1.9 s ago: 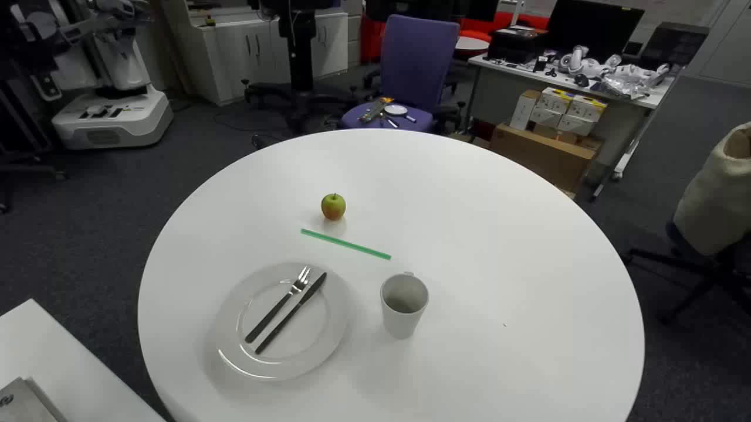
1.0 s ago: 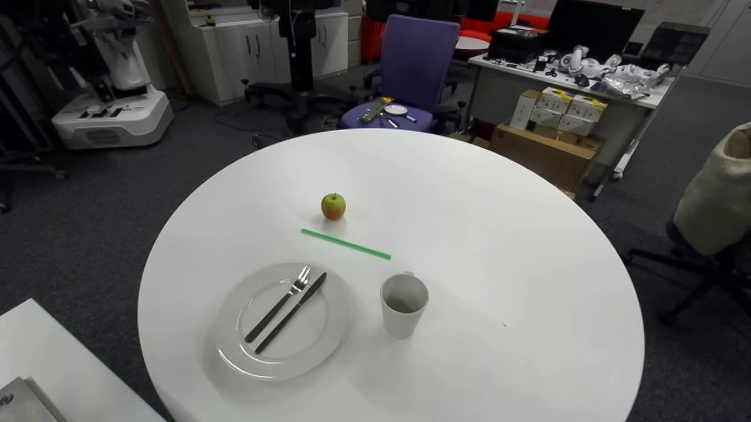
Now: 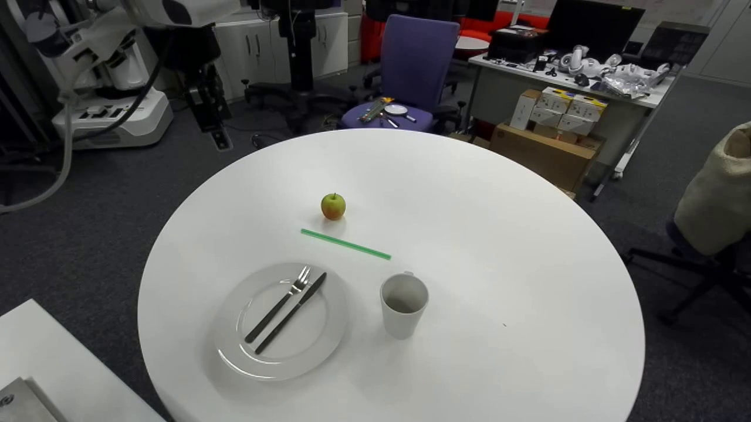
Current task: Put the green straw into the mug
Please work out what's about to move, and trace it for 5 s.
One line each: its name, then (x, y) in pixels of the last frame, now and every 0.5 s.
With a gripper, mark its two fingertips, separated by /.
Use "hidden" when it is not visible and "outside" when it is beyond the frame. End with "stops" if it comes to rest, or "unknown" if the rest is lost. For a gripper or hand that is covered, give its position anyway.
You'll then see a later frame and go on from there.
gripper: (230, 149)/(229, 121) (230, 151)/(234, 123) (263, 174)/(285, 146) (315, 195)/(343, 168) (318, 204)/(346, 181) (329, 212)/(356, 189) (337, 229)/(362, 209) (333, 233)/(353, 214) (335, 248)/(352, 228) (340, 254)/(357, 234) (341, 253)/(355, 232)

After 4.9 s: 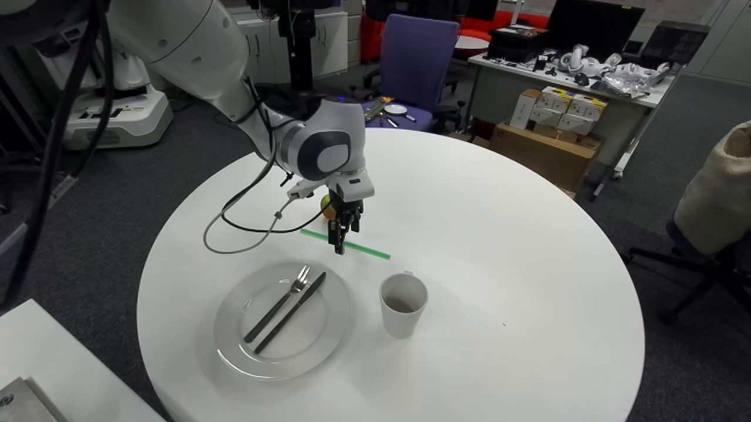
green straw: (346, 244) (346, 244) (346, 244) (346, 243) (348, 241) (350, 236) (357, 228) (368, 219) (380, 210) (392, 200) (387, 220)
gripper: (341, 253)/(355, 233) (340, 252)/(355, 231) (341, 256)/(354, 236) (350, 247)/(355, 240) (353, 243)/(353, 243) (355, 240)/(355, 239) (363, 236)/(363, 235) (367, 212)/(367, 212) (382, 195)/(383, 194) (393, 193)/(394, 193) (378, 218)/(378, 218)

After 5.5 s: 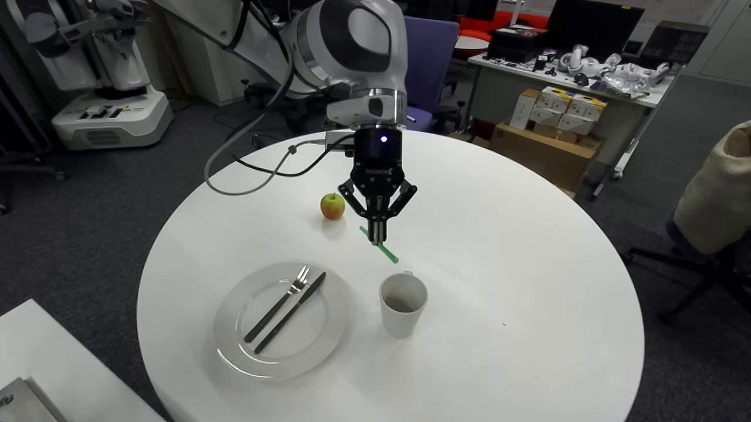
green straw: (379, 244) (405, 251) (428, 233) (426, 230) (423, 239) (420, 253) (415, 264) (410, 270) (400, 286) (390, 300) (387, 305)
gripper: (378, 245)/(379, 245) (411, 259)/(412, 259) (449, 231)/(450, 231) (427, 232)/(427, 232) (425, 241)/(426, 241) (423, 254)/(424, 254) (418, 266)/(418, 266) (411, 274)/(411, 274) (401, 280)/(415, 276) (391, 268)/(428, 256) (365, 217)/(412, 209)

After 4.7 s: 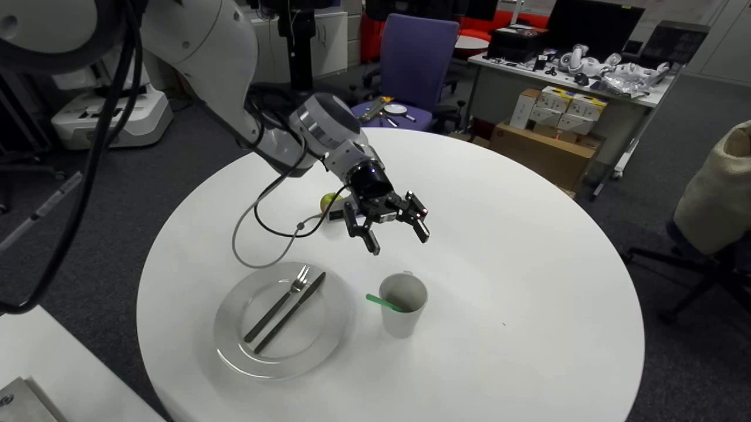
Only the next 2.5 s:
gripper: (381, 254)/(425, 242) (356, 204)/(403, 198) (370, 163)/(410, 144) (363, 154)/(405, 138) (393, 141)/(433, 120) (377, 145)/(418, 139)

